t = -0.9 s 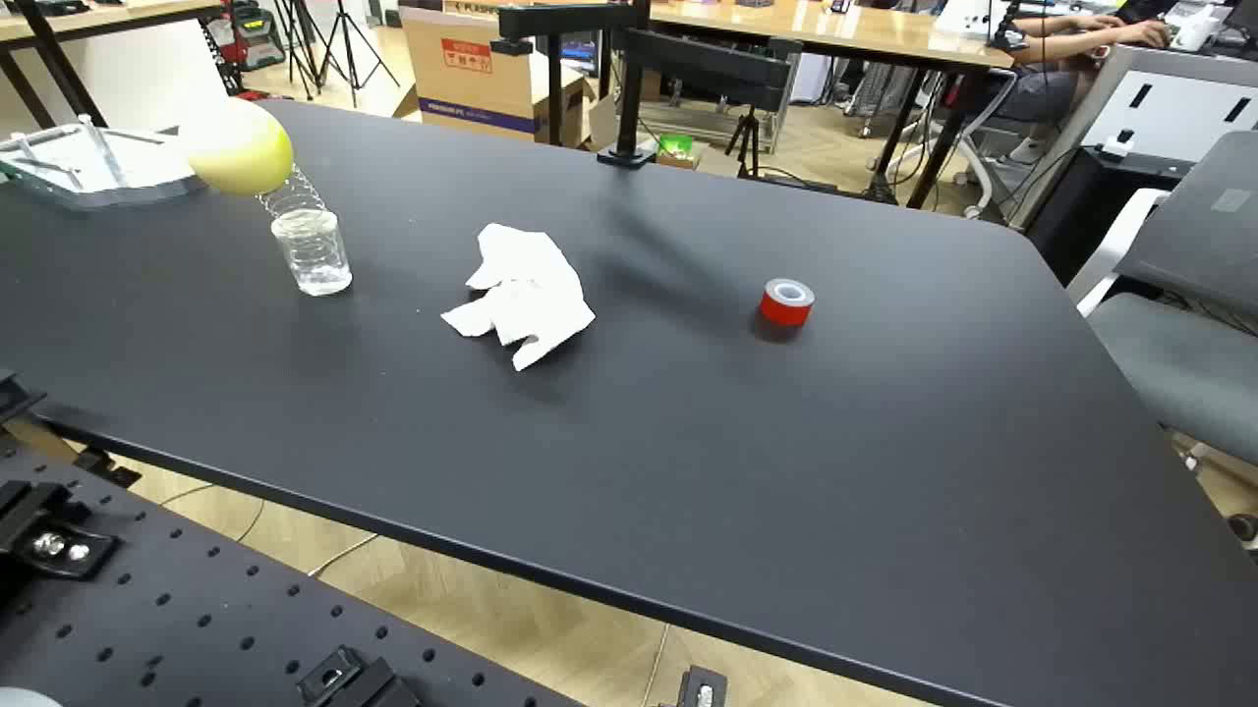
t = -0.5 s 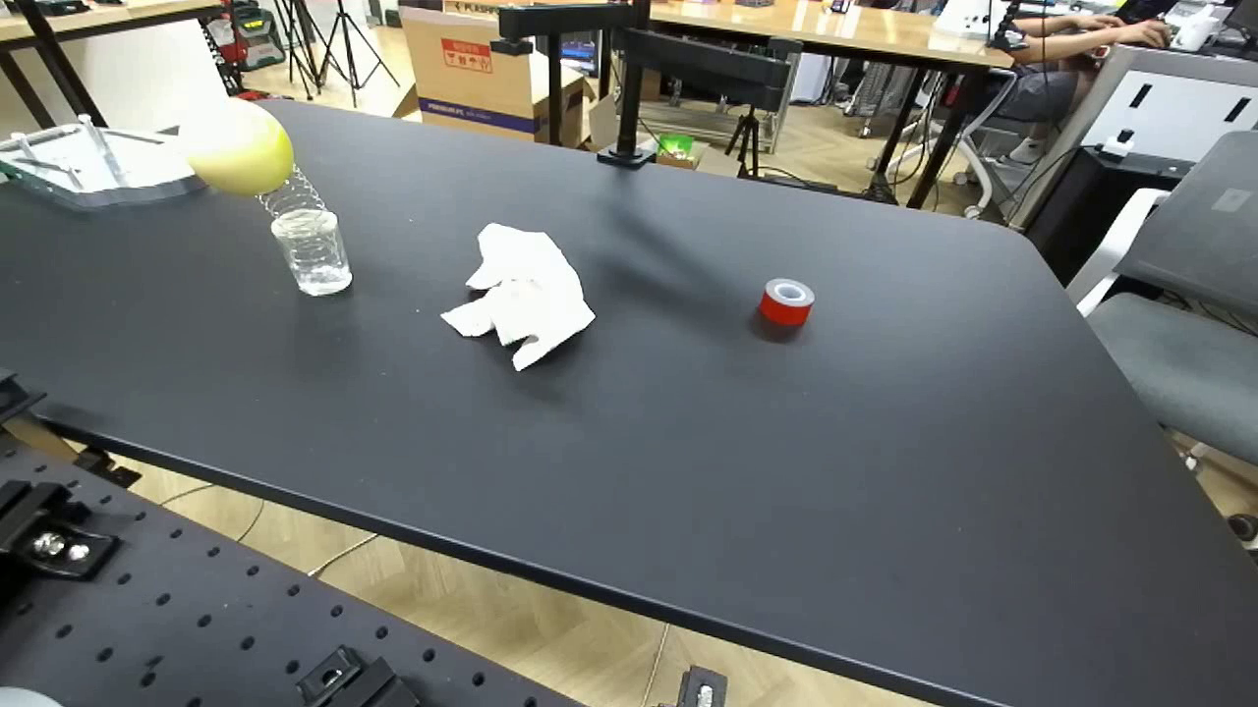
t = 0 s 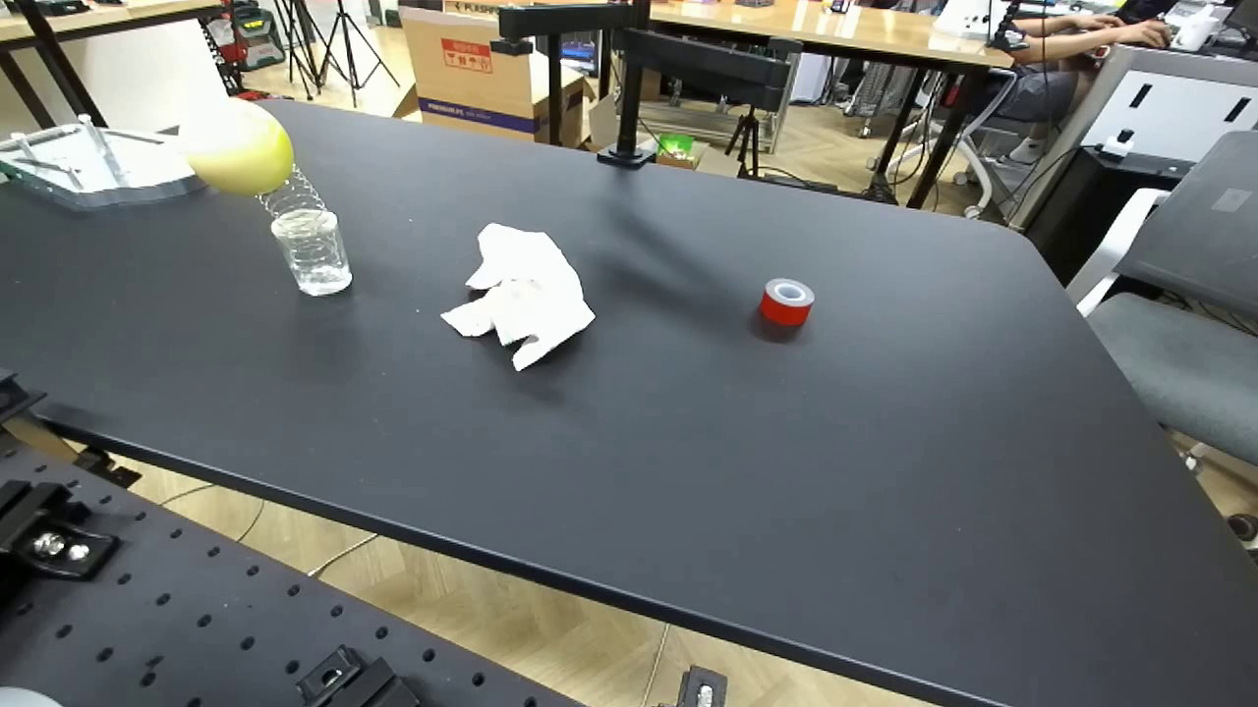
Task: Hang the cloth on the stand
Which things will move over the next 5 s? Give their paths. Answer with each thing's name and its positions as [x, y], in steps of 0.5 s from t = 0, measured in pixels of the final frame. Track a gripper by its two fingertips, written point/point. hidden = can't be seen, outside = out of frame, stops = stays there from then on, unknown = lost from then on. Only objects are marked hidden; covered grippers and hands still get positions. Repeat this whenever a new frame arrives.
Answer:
white cloth: [523, 295] [523, 295] [523, 295] [523, 295] [523, 295] [523, 295] [523, 295] [523, 298] [521, 293] [508, 203] [492, 70]
black two-finger gripper: outside outside outside outside outside [464, 183]/[562, 206] [483, 246]/[569, 271] [505, 274]/[554, 289] [527, 265]/[537, 269] [510, 154]/[520, 158] outside

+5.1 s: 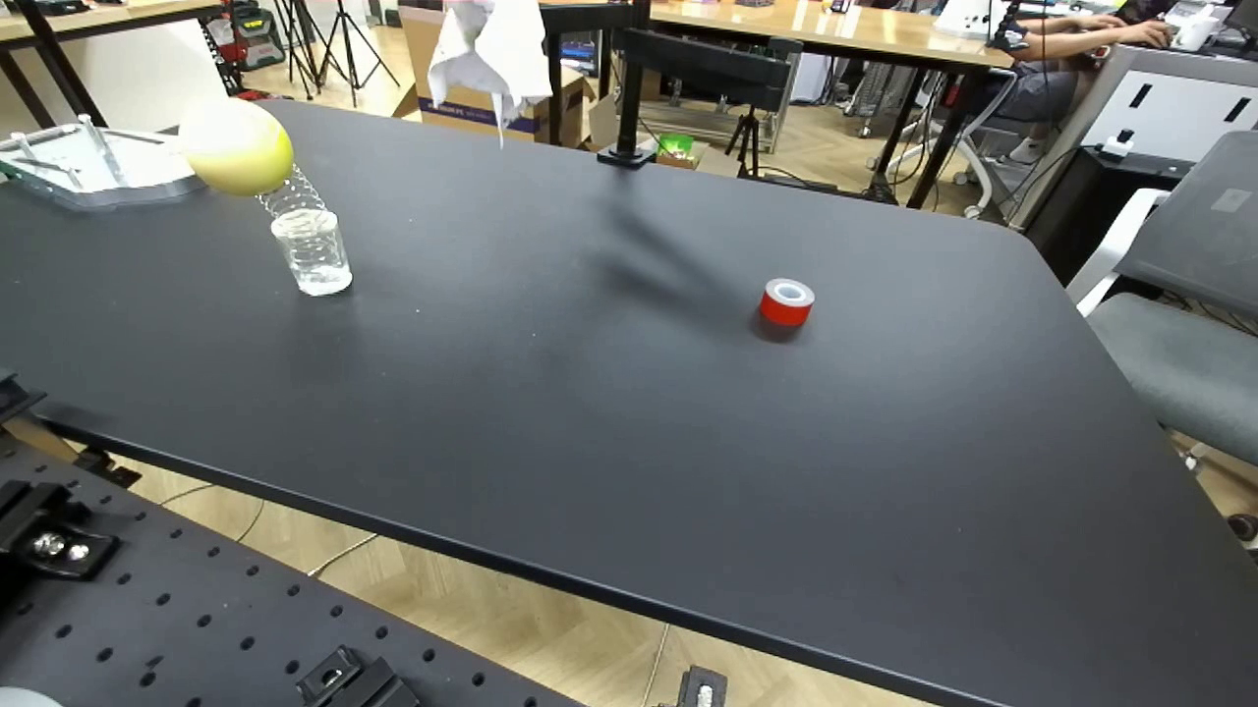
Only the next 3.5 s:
white cloth: [489, 51] [488, 3] [497, 14] [508, 32] [519, 37] stops

